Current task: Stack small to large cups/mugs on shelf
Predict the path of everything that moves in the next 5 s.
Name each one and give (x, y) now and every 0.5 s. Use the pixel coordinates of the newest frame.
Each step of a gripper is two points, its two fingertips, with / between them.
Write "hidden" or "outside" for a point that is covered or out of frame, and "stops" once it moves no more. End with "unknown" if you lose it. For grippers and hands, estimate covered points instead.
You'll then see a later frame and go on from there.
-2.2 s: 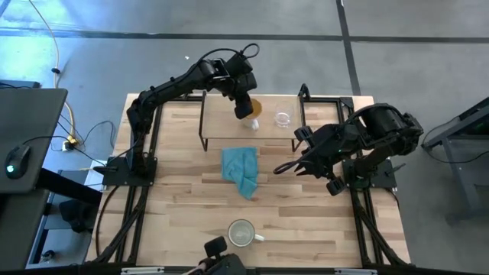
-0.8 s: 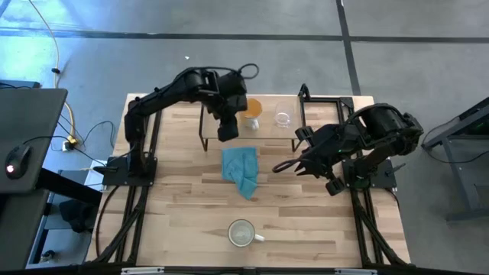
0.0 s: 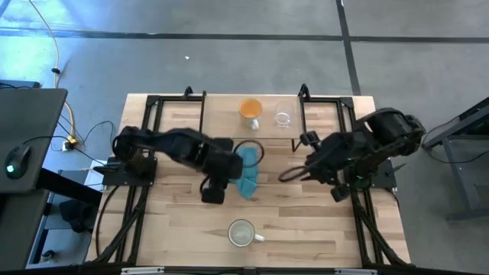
robot's left gripper: (231, 172)/(230, 181) (221, 175)/(220, 185) (219, 167)/(219, 177) (229, 181)/(230, 190) (232, 201)/(232, 210) (239, 207)/(237, 215) (241, 212)/(239, 220) (241, 215)/(239, 223) (242, 218)/(240, 225) (241, 219)/(240, 227) (240, 218)/(240, 220)
robot's right gripper: (301, 179)/(300, 177) (311, 176)/(310, 173) (312, 180)/(311, 177) (323, 166)/(322, 164) (320, 169)/(319, 166) (314, 174)/(314, 172) stops

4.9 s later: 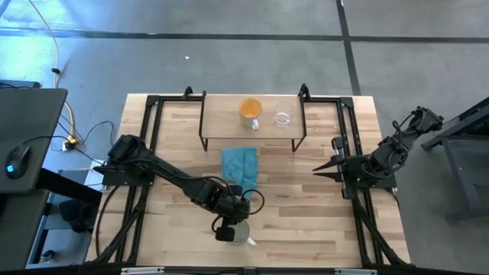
large beige mug with white handle: (238, 232) (239, 222) (236, 211) (234, 208) (232, 204) (231, 204) (231, 204) (231, 204) (232, 204) (232, 203) (230, 199)
robot's left gripper: (241, 220)/(240, 221) (240, 209)/(240, 211) (235, 198)/(235, 199) (230, 193)/(230, 198) (233, 191)/(233, 195) (233, 194)/(233, 195) (233, 190)/(233, 195) (231, 191)/(231, 196) (233, 192)/(233, 193) (232, 191)/(232, 191) (230, 187)/(230, 187)
robot's right gripper: (313, 174)/(312, 172) (312, 175)/(312, 173) (309, 179)/(309, 177) (309, 179)/(309, 177) (309, 180)/(309, 177) (309, 180)/(309, 178) (306, 185)/(305, 183) stops

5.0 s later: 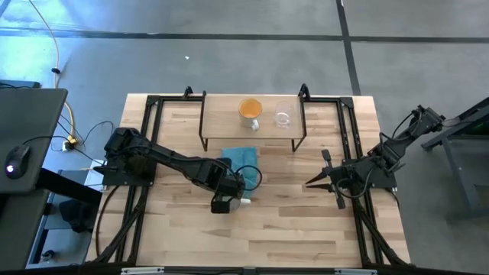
large beige mug with white handle: (230, 199) (229, 194) (228, 186) (228, 168) (226, 152) (223, 137) (221, 121) (218, 113) (219, 110) stops
robot's left gripper: (230, 187)/(230, 187) (228, 181)/(228, 181) (228, 173)/(228, 174) (227, 155)/(227, 155) (224, 135)/(224, 135) (221, 124)/(221, 124) (217, 107)/(217, 107) (213, 98)/(213, 98) stops

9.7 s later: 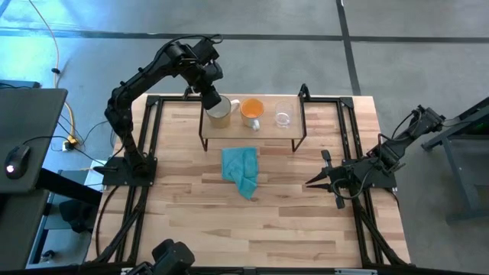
robot's left gripper: (215, 97)/(215, 98) (213, 94)/(215, 98) (212, 93)/(215, 99) (212, 92)/(216, 99) (209, 84)/(213, 92) (204, 79)/(206, 87) (172, 92)/(168, 104) (151, 120)/(141, 132) (169, 114)/(159, 126) (171, 110)/(162, 122) (177, 111)/(171, 122)
robot's right gripper: (306, 187)/(306, 185) (306, 187)/(306, 185) (306, 187)/(306, 185) (306, 187)/(306, 185) (306, 187)/(306, 185) (307, 184)/(307, 182) (326, 165)/(326, 163) (348, 145)/(348, 143) (355, 142)/(354, 140) (350, 124)/(350, 121) (354, 114)/(354, 112)

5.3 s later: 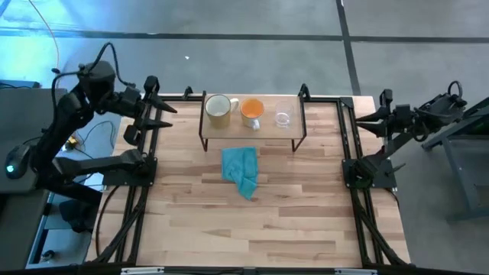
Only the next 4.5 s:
robot's left gripper: (177, 112)/(173, 125) (181, 113)/(179, 125) (178, 99)/(180, 110) (178, 97)/(180, 106) (188, 108)/(190, 117) (202, 120)/(204, 129) (194, 125)/(196, 134) (192, 123)/(194, 133) (193, 130)/(194, 140) (193, 134)/(194, 144)
robot's right gripper: (352, 124)/(352, 122) (353, 129)/(353, 127) (352, 130)/(352, 128) (346, 134)/(346, 132) (344, 136)/(344, 134) (338, 142)/(338, 140) (336, 147)/(336, 145) (326, 152)/(326, 150) (325, 165)/(324, 163) (319, 172)/(319, 170)

